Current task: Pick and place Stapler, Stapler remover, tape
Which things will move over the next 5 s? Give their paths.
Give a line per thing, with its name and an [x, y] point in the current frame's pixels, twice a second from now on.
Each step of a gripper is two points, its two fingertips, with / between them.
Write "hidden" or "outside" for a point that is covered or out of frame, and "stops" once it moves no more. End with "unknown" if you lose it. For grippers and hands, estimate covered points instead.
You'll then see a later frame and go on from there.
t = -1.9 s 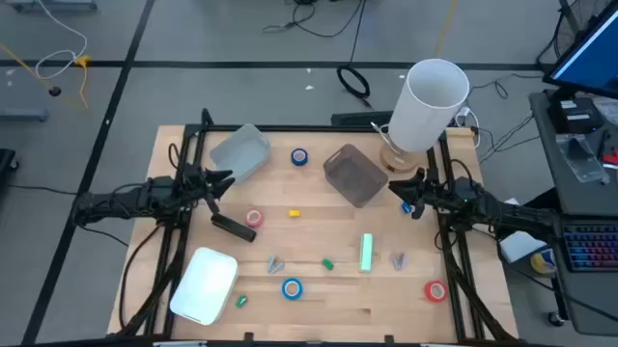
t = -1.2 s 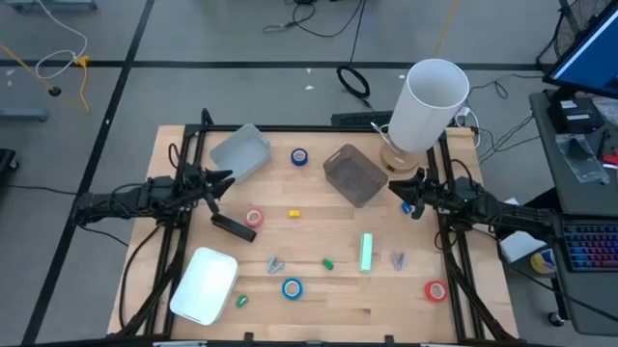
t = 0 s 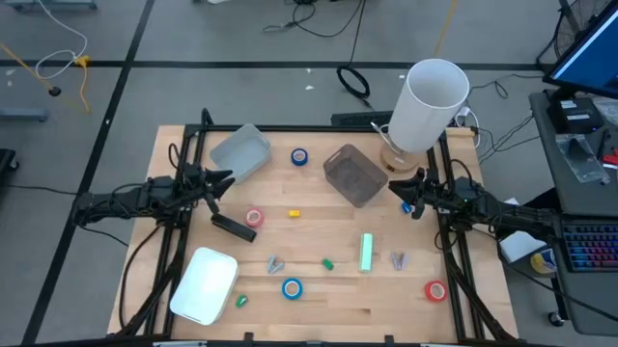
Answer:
robot's left gripper: [233, 173]/[236, 178] [233, 173]/[236, 178] [233, 172]/[236, 177] [230, 165]/[231, 169] [241, 184]/[243, 190] [252, 202]/[255, 209] [235, 205]/[237, 213] [233, 208]/[232, 217] [232, 219]/[229, 228] stops

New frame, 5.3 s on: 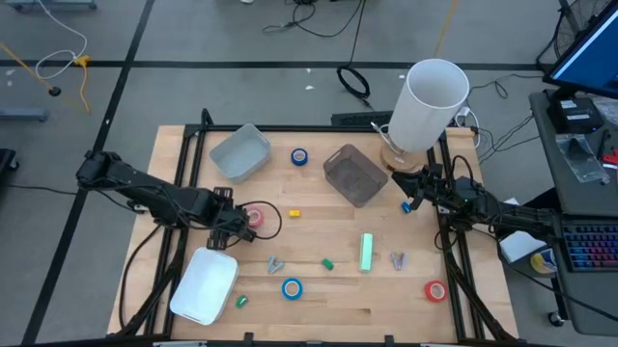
black stapler: [234, 227] [234, 227] [234, 227] [234, 227] [234, 227] [231, 228] [225, 229] [246, 216] [286, 190] [316, 169] [312, 177]
robot's left gripper: [228, 213]/[226, 229] [224, 213]/[223, 232] [226, 219]/[225, 237] [227, 218]/[226, 236] [228, 215]/[227, 233] [227, 220]/[227, 231] [219, 221]/[218, 228] [238, 206]/[237, 214] [292, 186]/[294, 194] [312, 162]/[316, 169] [311, 167]/[314, 174]
robot's right gripper: [392, 176]/[393, 174] [392, 176]/[393, 174] [392, 176]/[393, 174] [392, 176]/[393, 174] [392, 176]/[393, 174] [392, 176]/[393, 174] [392, 176]/[393, 174] [393, 175]/[394, 173] [392, 175]/[392, 173] [391, 176]/[390, 173] [368, 182]/[368, 178]

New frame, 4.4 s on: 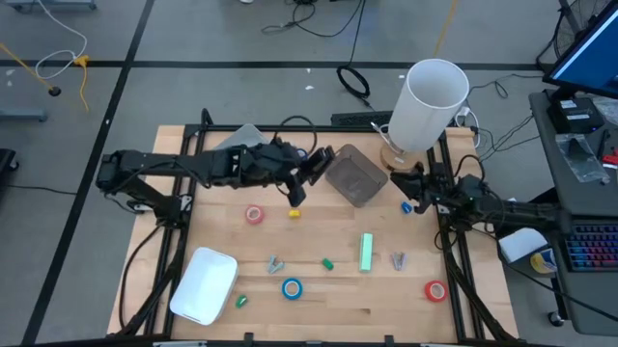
black stapler: [317, 168] [313, 175] [309, 183] [309, 191] [313, 194] [315, 195] [315, 196] [317, 198] [320, 194] [323, 187] [345, 172]
robot's left gripper: [312, 163]/[316, 170] [313, 165]/[316, 172] [306, 178]/[309, 186] [302, 189]/[303, 197] [309, 193]/[311, 201] [308, 194]/[310, 202] [307, 194]/[309, 202] [310, 197]/[312, 204] [311, 196]/[312, 205] [304, 187]/[309, 210] [286, 187]/[294, 208]
robot's right gripper: [391, 177]/[390, 174] [375, 181]/[374, 176] [352, 179]/[352, 173] [332, 186]/[333, 174] [332, 190]/[334, 175] [325, 199]/[325, 183] [319, 200]/[319, 184] [319, 200]/[319, 190] [320, 198]/[320, 189] [328, 188]/[330, 179] [348, 163]/[354, 156]

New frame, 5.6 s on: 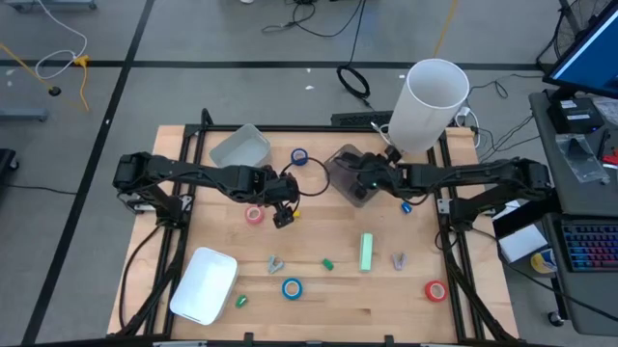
robot's left gripper: [282, 187]/[291, 207] [290, 187]/[299, 207] [294, 189]/[302, 208] [294, 189]/[303, 209] [294, 190]/[302, 210] [297, 194]/[306, 212] [280, 194]/[287, 210] [263, 198]/[267, 215] stops
robot's right gripper: [359, 166]/[365, 160] [360, 168]/[366, 163] [360, 175]/[366, 168] [359, 176]/[367, 168] [358, 178]/[363, 170] [366, 210]/[369, 206] [365, 226]/[368, 223] [364, 235]/[369, 233] [362, 246]/[371, 244] [365, 254]/[375, 254] [367, 251]/[377, 251]

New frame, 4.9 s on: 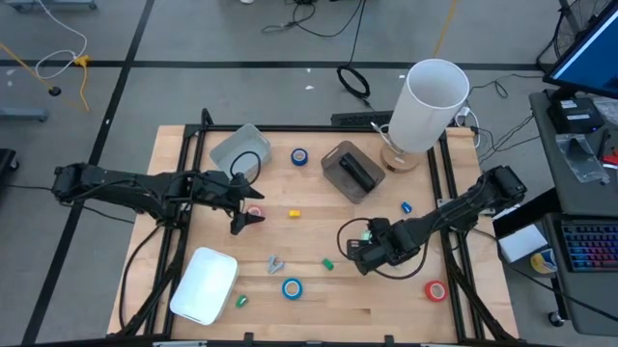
mint green stapler: [366, 252] [366, 252] [366, 252] [366, 252] [365, 252] [360, 234] [353, 204] [345, 175] [346, 167] [346, 169] [346, 173]
robot's left gripper: [265, 199]/[266, 218] [265, 199]/[266, 218] [265, 199]/[266, 218] [265, 199]/[266, 218] [265, 199]/[266, 218] [265, 199]/[266, 218] [264, 195]/[268, 214] [266, 195]/[270, 211] [272, 190]/[272, 210] [259, 190]/[256, 210] [258, 189]/[256, 210]
robot's right gripper: [366, 251]/[376, 252] [364, 253]/[373, 254] [362, 255]/[371, 257] [361, 256]/[370, 258] [361, 256]/[369, 258] [349, 245]/[355, 246] [337, 187]/[342, 185] [340, 171]/[345, 166] [348, 169]/[352, 164] [347, 171]/[352, 166] [347, 178]/[352, 173]

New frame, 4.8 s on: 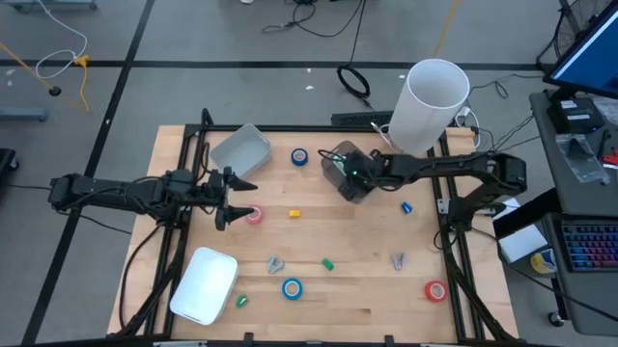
robot's right gripper: [347, 177]/[352, 173] [351, 182]/[356, 177] [349, 185]/[354, 180] [348, 186]/[354, 180] [342, 180]/[345, 177] [345, 184]/[345, 184] [377, 209]/[377, 209] [400, 214]/[401, 214] [403, 217]/[413, 212] [398, 212]/[409, 207] [400, 209]/[411, 205]

